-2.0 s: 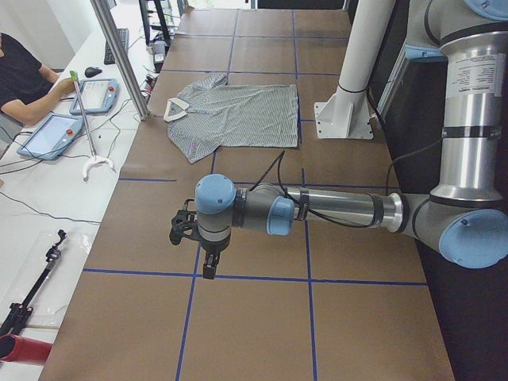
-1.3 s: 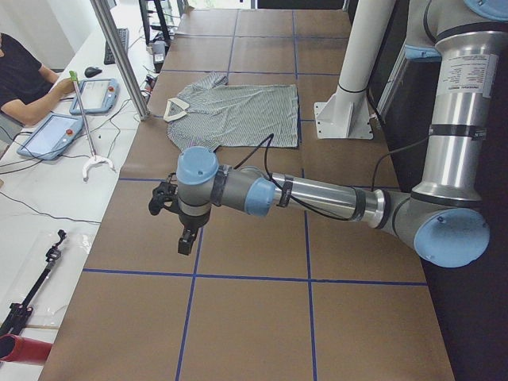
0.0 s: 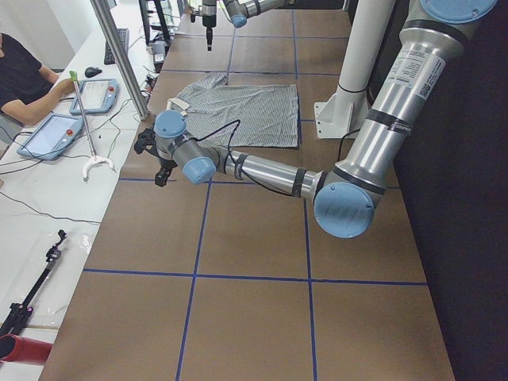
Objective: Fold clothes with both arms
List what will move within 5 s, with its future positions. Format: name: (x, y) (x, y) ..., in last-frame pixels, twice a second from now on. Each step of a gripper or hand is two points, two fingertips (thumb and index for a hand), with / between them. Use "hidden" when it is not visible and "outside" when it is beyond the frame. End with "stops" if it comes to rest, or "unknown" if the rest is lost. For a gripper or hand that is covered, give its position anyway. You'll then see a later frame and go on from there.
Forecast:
robot's left gripper: (164, 184)/(176, 164) (165, 171)/(175, 152) (166, 166)/(176, 147) (166, 165)/(177, 146) (166, 164)/(177, 146) (166, 163)/(177, 145) (166, 162)/(177, 144) (167, 164)/(177, 145) (167, 162)/(177, 143) (168, 159)/(177, 140) (186, 149)/(188, 130)
robot's right gripper: (211, 53)/(210, 47) (211, 72)/(212, 65) (213, 76)/(214, 68) (214, 77)/(215, 70) (215, 77)/(215, 72) (213, 73)/(213, 73) (213, 72)/(213, 72) (203, 81)/(203, 81) (196, 92)/(196, 91) (196, 95)/(196, 88) (206, 84)/(208, 76)

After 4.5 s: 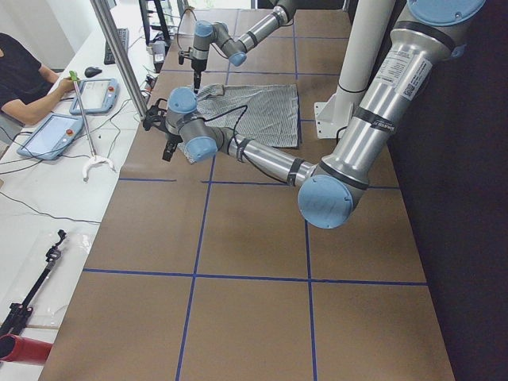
robot's left gripper: (169, 158)/(177, 139) (188, 149)/(189, 130) (196, 159)/(194, 143) (191, 164)/(189, 149) (192, 166)/(192, 151) (192, 164)/(192, 153) (192, 154)/(192, 154) (196, 128)/(196, 128) (197, 120)/(197, 120) (195, 119)/(195, 116) (201, 116)/(200, 102)
robot's right gripper: (197, 95)/(197, 87) (208, 83)/(209, 75) (215, 75)/(218, 68) stops

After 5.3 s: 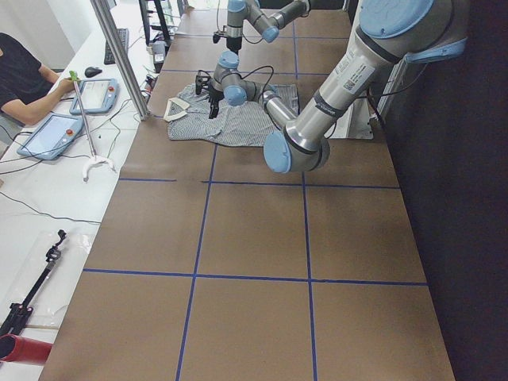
robot's left gripper: (211, 119)/(211, 104) (231, 120)/(232, 104) (235, 116)/(236, 99) (236, 113)/(237, 97) (236, 113)/(237, 96) (236, 113)/(237, 97) (236, 114)/(238, 98) (250, 124)/(248, 107) (288, 142)/(281, 129) (300, 147)/(292, 135) (300, 148)/(292, 137)
robot's right gripper: (231, 76)/(235, 69) (267, 84)/(270, 76) (285, 88)/(287, 80) (289, 90)/(291, 82) (290, 92)/(292, 83) (292, 92)/(293, 86) (293, 88)/(293, 88) (291, 84)/(291, 83) (286, 79)/(287, 79) stops

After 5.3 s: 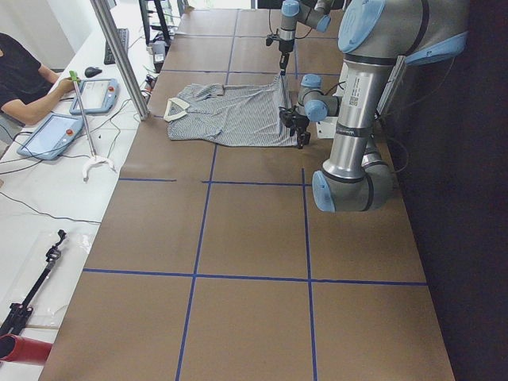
striped polo shirt: (233, 115) (233, 115) (233, 115) (233, 115) (233, 115) (234, 114) (235, 112) (241, 111) (262, 112) (258, 114) (248, 116)
robot's left gripper: (300, 149)/(292, 137) (300, 149)/(292, 138) (299, 149)/(292, 138) (299, 149)/(292, 138) (298, 149)/(292, 141) (295, 144)/(295, 144) (294, 135)/(294, 135) (303, 121)/(303, 121) (328, 116)/(328, 116) (324, 114)/(324, 113) (286, 114)/(286, 113)
robot's right gripper: (283, 76)/(283, 76) (283, 76)/(283, 76) (283, 76)/(283, 76) (283, 76)/(283, 76) (283, 76)/(283, 76) (283, 76)/(283, 75) (284, 75)/(284, 74) (296, 72)/(296, 72) (317, 70)/(317, 69) (303, 67)/(303, 67) (270, 67)/(270, 66)

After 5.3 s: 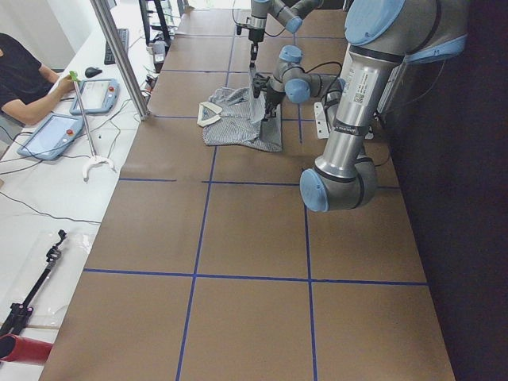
human hand on the left: (71, 77)/(75, 79) (71, 78)/(76, 80) (72, 79)/(76, 81) (72, 80)/(77, 83) (72, 80)/(77, 83) (72, 80)/(77, 83) (72, 80)/(77, 83) (72, 80)/(77, 83) (72, 80)/(77, 83) (69, 80)/(74, 82) (53, 77)/(59, 82)
robot's left gripper: (265, 121)/(265, 121) (237, 134)/(237, 134) (228, 138)/(228, 138) (219, 136)/(219, 135) (211, 138)/(211, 138) (208, 138)/(208, 137) (208, 135)/(208, 135) (209, 138)/(208, 127) (210, 139)/(208, 124) (212, 136)/(210, 121) (215, 130)/(213, 114)
robot's right gripper: (253, 69)/(253, 68) (231, 71)/(231, 71) (219, 74)/(219, 74) (217, 77)/(217, 76) (216, 78)/(216, 78) (215, 81)/(215, 81) (214, 81)/(214, 81) (214, 82)/(215, 80) (214, 83)/(216, 76) (217, 82)/(220, 76) (241, 81)/(246, 76)

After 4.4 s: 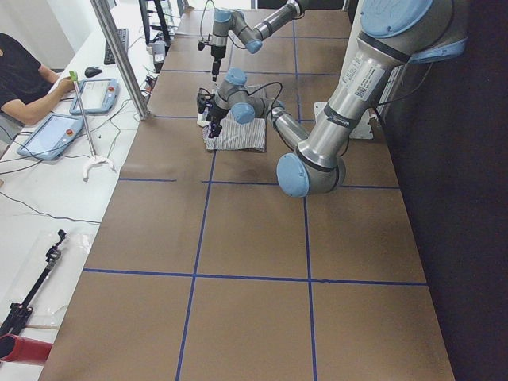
striped polo shirt: (233, 118) (233, 118) (233, 118) (233, 118) (233, 118) (233, 118) (241, 115) (260, 107) (276, 99) stops
human hand on the left: (72, 80)/(77, 83) (57, 78)/(62, 82) (41, 76)/(47, 81) (52, 66)/(59, 73) (50, 63)/(57, 69) (49, 60)/(55, 66) (48, 59)/(54, 64) (48, 59)/(54, 64) (48, 59)/(55, 64) (48, 59)/(55, 64) outside
robot's left gripper: (211, 138)/(209, 122) (215, 131)/(213, 115) (216, 130)/(214, 114) (216, 129)/(214, 113) (217, 128)/(214, 112) (217, 127)/(215, 111) (217, 126)/(215, 110) (219, 123)/(217, 107) (222, 125)/(219, 109) (233, 123)/(231, 107) (277, 126)/(268, 113)
robot's right gripper: (215, 82)/(218, 76) (236, 80)/(240, 75) (252, 88)/(256, 82) (258, 93)/(262, 86) (259, 94)/(263, 86) (261, 92)/(262, 90) (266, 86)/(266, 86) (292, 82)/(292, 82) (321, 78)/(321, 78) (312, 76)/(314, 70) (287, 67)/(292, 62)

